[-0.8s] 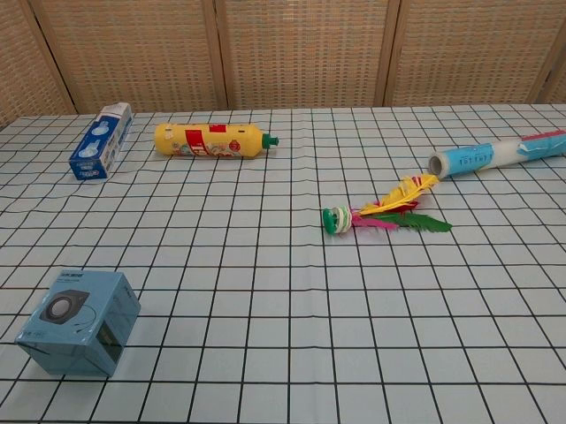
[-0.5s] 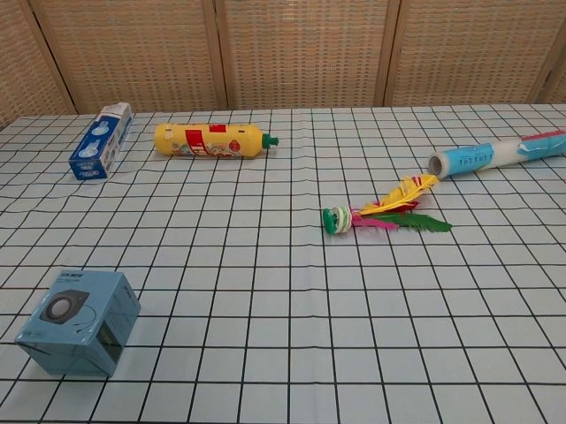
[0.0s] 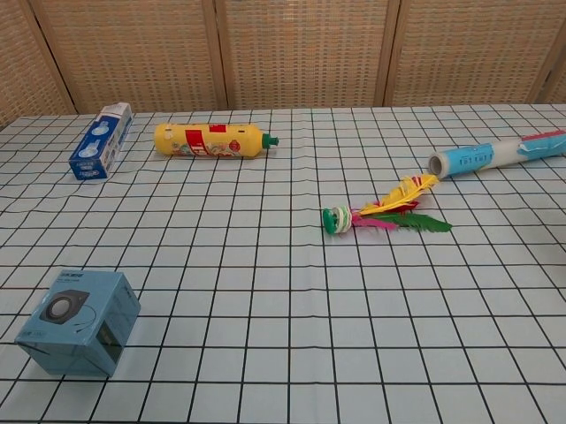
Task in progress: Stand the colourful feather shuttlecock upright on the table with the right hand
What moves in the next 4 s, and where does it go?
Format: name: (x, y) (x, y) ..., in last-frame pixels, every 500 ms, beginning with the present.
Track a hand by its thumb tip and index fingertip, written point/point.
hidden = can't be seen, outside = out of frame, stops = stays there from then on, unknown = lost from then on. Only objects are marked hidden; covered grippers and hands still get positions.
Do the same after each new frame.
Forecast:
colourful feather shuttlecock: (382, 211) (382, 211) (382, 212) (381, 212) (375, 206) (370, 185) (388, 159) (382, 154) (384, 154)
right robot hand: outside (466, 176)/(443, 151) (441, 188)/(424, 170) (420, 198)/(411, 186) (415, 192)/(412, 186) (407, 159)/(406, 154) (401, 122)/(400, 116) (382, 129)/(362, 114) (425, 104)/(410, 23)

